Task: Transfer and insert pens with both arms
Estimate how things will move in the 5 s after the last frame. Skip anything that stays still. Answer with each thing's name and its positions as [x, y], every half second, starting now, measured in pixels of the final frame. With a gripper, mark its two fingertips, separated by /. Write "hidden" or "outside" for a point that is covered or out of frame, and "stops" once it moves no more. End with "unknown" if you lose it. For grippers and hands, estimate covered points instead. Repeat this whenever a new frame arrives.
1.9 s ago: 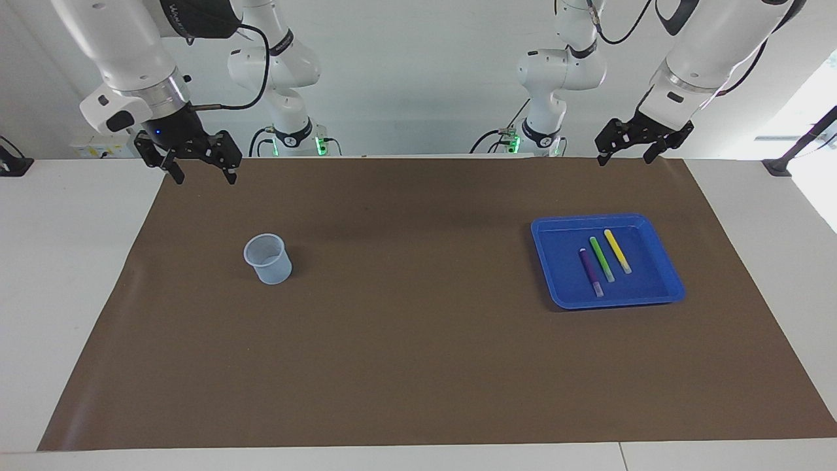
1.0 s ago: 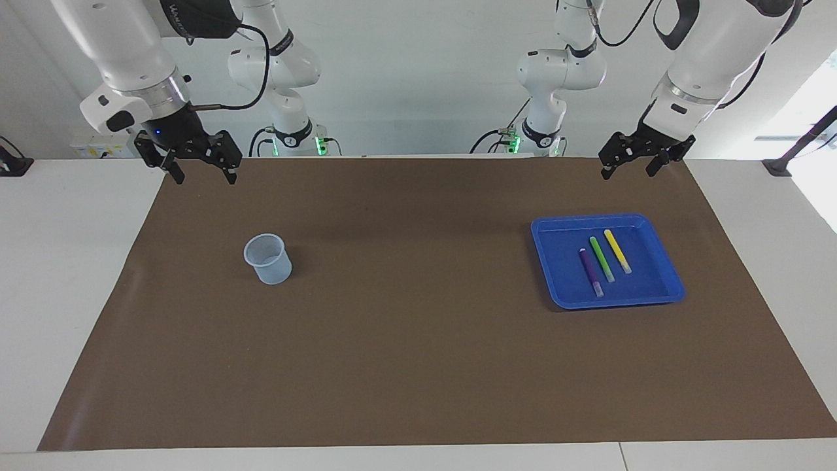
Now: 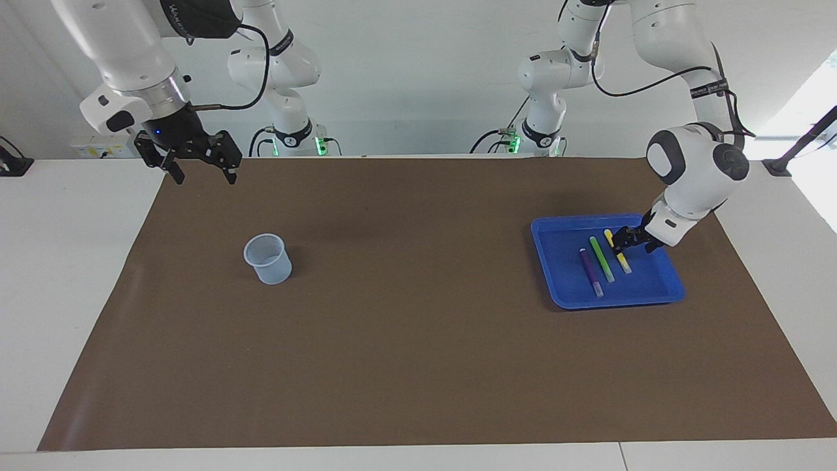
yellow pen: [617, 251] [617, 251] [617, 251] [621, 251] [626, 248] [628, 241] [612, 220] [548, 203] [497, 188] [456, 181] [444, 178]
robot's left gripper: [618, 253]/[648, 251] [615, 257]/[640, 256] [614, 261]/[634, 260] [619, 263]/[629, 262] [622, 263]/[628, 263] [634, 254]/[640, 254] [615, 233]/[621, 231] [554, 216]/[557, 211] [507, 201]/[508, 195] [455, 192]/[455, 185] [446, 191]/[446, 185]
robot's right gripper: [182, 180]/[231, 180] [182, 180]/[231, 180] [182, 180]/[231, 180] [182, 180]/[231, 180] [182, 180]/[231, 180] [184, 180]/[233, 180] [192, 180]/[240, 179] [256, 182]/[298, 177] [345, 173]/[382, 164] [384, 168]/[423, 156] [408, 168]/[447, 155]

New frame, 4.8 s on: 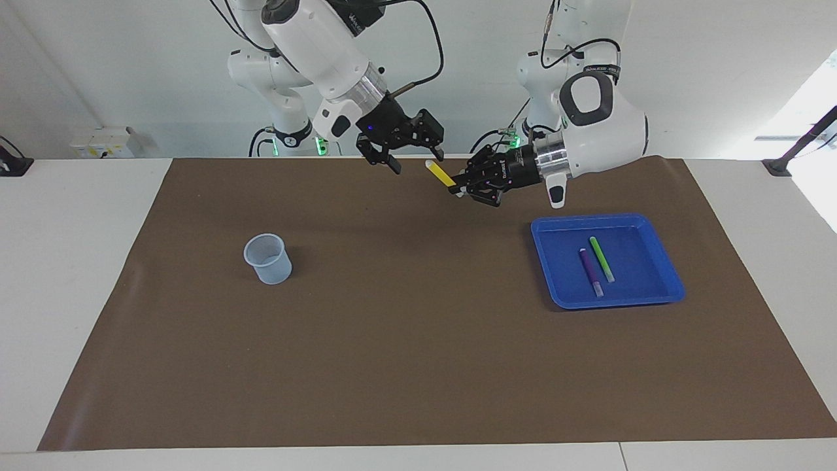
yellow pen: [445, 178] [442, 179] [439, 179] [438, 179] [435, 181] [384, 206] [292, 226] [257, 240] [254, 250] [255, 256] [255, 258]
robot's left gripper: [450, 191]/[450, 185] [444, 191]/[443, 185] [444, 191]/[444, 184] [444, 191]/[443, 185] [445, 193]/[444, 182] [458, 204]/[452, 168] [509, 224]/[501, 192] [567, 231]/[569, 204] [608, 236]/[632, 224] [602, 262]/[634, 261] [601, 267]/[626, 267]
robot's right gripper: [401, 170]/[440, 158] [408, 174]/[447, 162] [411, 177]/[447, 166] [430, 174]/[438, 172] [428, 176]/[435, 174] [380, 198]/[388, 196] [284, 221]/[292, 221] [243, 235]/[250, 234] [246, 245]/[254, 244] [245, 249]/[253, 248] [245, 251]/[253, 250]

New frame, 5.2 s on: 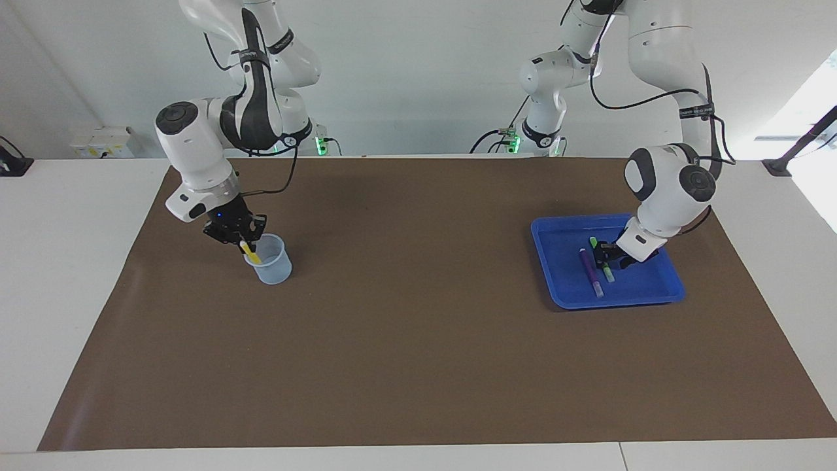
green pen: [602, 259] [605, 259] [607, 258] [616, 250] [606, 232] [561, 221] [514, 211] [479, 203] [440, 192] [430, 186] [430, 186]
robot's left gripper: [600, 267]/[622, 268] [603, 269]/[616, 269] [607, 269]/[612, 269] [615, 261]/[621, 261] [609, 242]/[614, 241] [564, 233]/[567, 229] [517, 221]/[518, 215] [480, 217]/[480, 210] [442, 202]/[441, 195] [435, 197]/[433, 190] [435, 197]/[434, 191]
robot's right gripper: [245, 251]/[253, 250] [229, 251]/[263, 247] [202, 238]/[244, 236] [179, 204]/[225, 203] [173, 188]/[221, 187] [175, 185]/[223, 185] [203, 186]/[248, 182] [310, 177]/[351, 171] [376, 178]/[417, 173] [407, 183]/[448, 178] [400, 184]/[441, 180]

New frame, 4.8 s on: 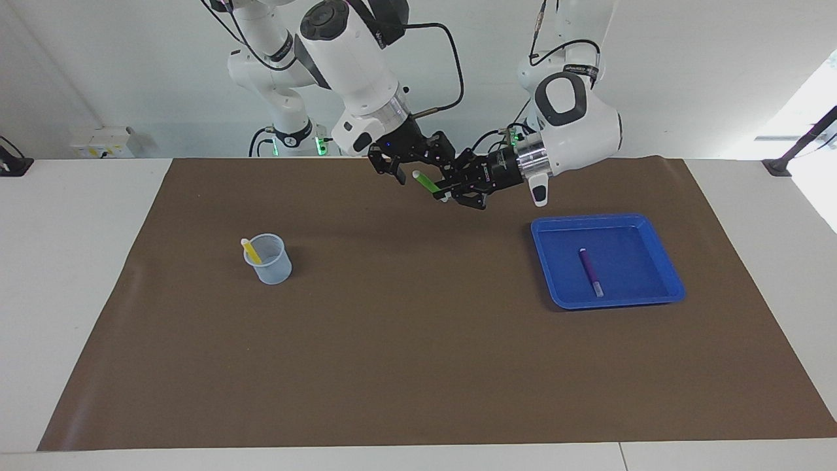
green pen: [430, 186] [430, 187] [430, 187] [429, 188] [373, 209] [298, 229] [266, 241] [267, 245] [274, 248] stops
robot's left gripper: [435, 197]/[433, 190] [435, 198]/[434, 191] [434, 198]/[433, 191] [439, 202]/[435, 188] [464, 215]/[455, 180] [507, 226]/[508, 197] [545, 226]/[568, 210] [566, 256]/[599, 251] [567, 270]/[600, 269] [568, 272]/[595, 271] [583, 272]/[589, 272]
robot's right gripper: [406, 181]/[446, 176] [400, 184]/[440, 180] [420, 185]/[430, 184] [421, 186]/[430, 185] [373, 206]/[381, 205] [276, 222]/[286, 221] [253, 236]/[262, 235] [260, 239]/[268, 239] [267, 243]/[275, 242] [272, 243]/[280, 242] [264, 243]/[287, 240]

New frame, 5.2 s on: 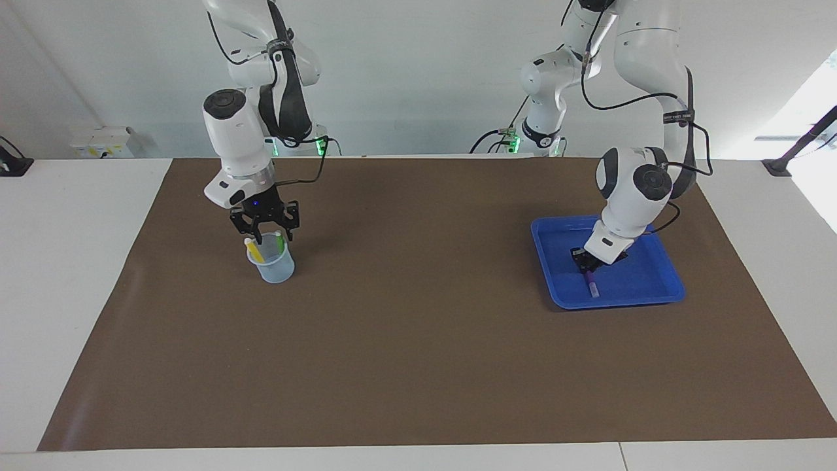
purple pen: [588, 273] [595, 268] [594, 256] [573, 243] [534, 226] [487, 203] [439, 189] [422, 184] stops
robot's left gripper: [584, 272]/[591, 272] [594, 267]/[600, 266] [591, 255]/[597, 254] [567, 243]/[570, 240] [530, 229]/[531, 224] [482, 205]/[482, 198] [425, 190]/[425, 183] [416, 186]/[415, 180] stops
robot's right gripper: [261, 242]/[289, 239] [242, 231]/[283, 227] [194, 198]/[240, 196] [176, 187]/[225, 187] [179, 178]/[227, 178] [197, 179]/[244, 178] [293, 175]/[336, 172] [360, 172]/[403, 167] [383, 179]/[425, 172] [395, 180]/[422, 175] [409, 179]/[417, 178]

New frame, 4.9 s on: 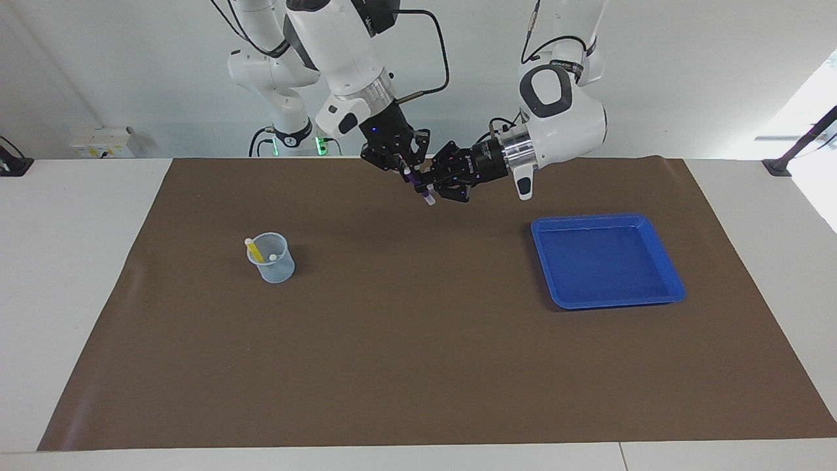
purple pen: [420, 186] [416, 188] [348, 204] [285, 218] [262, 232] [266, 245] [272, 257] [276, 262] stops
robot's left gripper: [416, 190]/[415, 183] [420, 193]/[416, 173] [433, 201]/[423, 167] [474, 216]/[468, 185] [512, 224]/[518, 197] [559, 201]/[587, 184] [605, 185]/[647, 177] [598, 173]/[641, 170] stops
robot's right gripper: [409, 179]/[417, 178] [407, 181]/[415, 179] [341, 199]/[349, 198] [271, 210]/[280, 209] [254, 221]/[262, 220] [256, 230]/[263, 229] [252, 234]/[270, 233] [229, 226]/[273, 224] [195, 204]/[240, 205] [176, 183]/[224, 183] [182, 179]/[230, 179]

